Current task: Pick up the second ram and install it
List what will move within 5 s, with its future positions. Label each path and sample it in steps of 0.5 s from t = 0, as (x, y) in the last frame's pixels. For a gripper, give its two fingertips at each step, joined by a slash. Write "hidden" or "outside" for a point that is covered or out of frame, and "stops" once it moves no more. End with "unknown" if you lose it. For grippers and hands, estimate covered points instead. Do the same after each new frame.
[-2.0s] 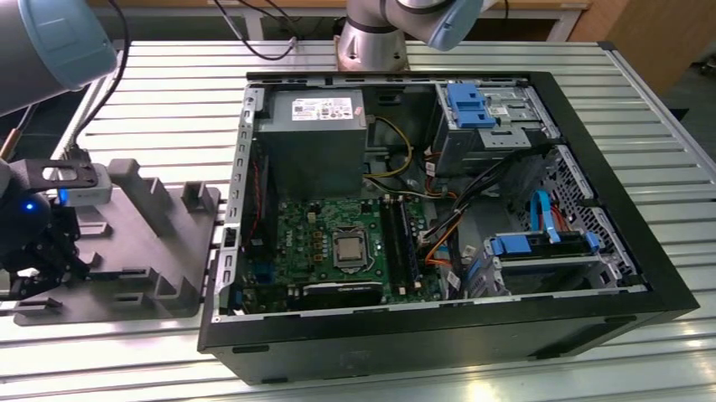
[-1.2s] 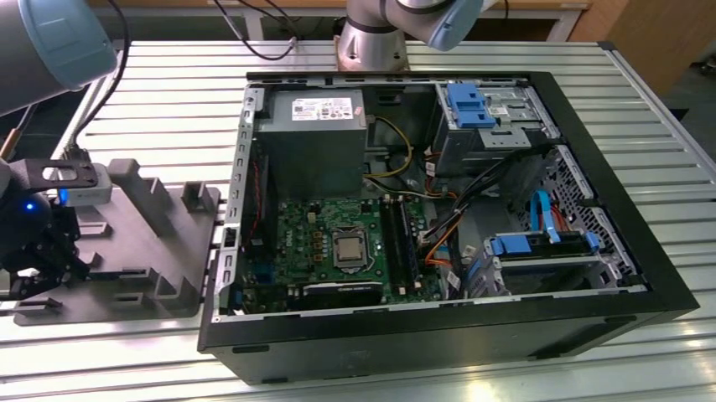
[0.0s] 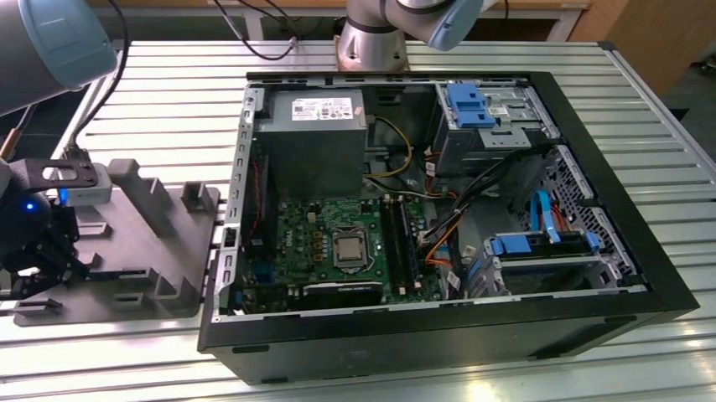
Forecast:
dark RAM stick: (89, 276) (89, 275) (89, 274) (89, 274) (89, 273) (88, 272) (87, 271) (86, 271) (84, 268) (82, 265) (79, 262)
gripper: (82, 279)/(82, 280) (82, 279)/(81, 280) (80, 278)/(80, 279) (80, 277)/(80, 278) (80, 277)/(80, 278) (80, 277)/(80, 278) (79, 276)/(78, 278) (76, 275)/(76, 276) (73, 273)/(73, 274) (69, 270)/(68, 271) (64, 266)/(64, 268)

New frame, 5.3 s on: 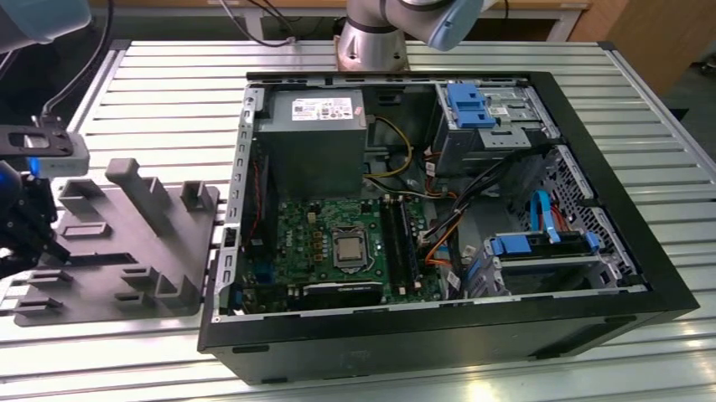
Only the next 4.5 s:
dark RAM stick: (77, 260) (74, 257) (70, 254) (67, 252) (64, 250) (63, 248) (61, 247) stops
gripper: (62, 265)/(61, 266) (56, 261)/(56, 262) (52, 258)/(52, 259) (49, 256)/(48, 257) (46, 254)/(46, 255) (44, 252)/(43, 253) (42, 251)/(42, 252) stops

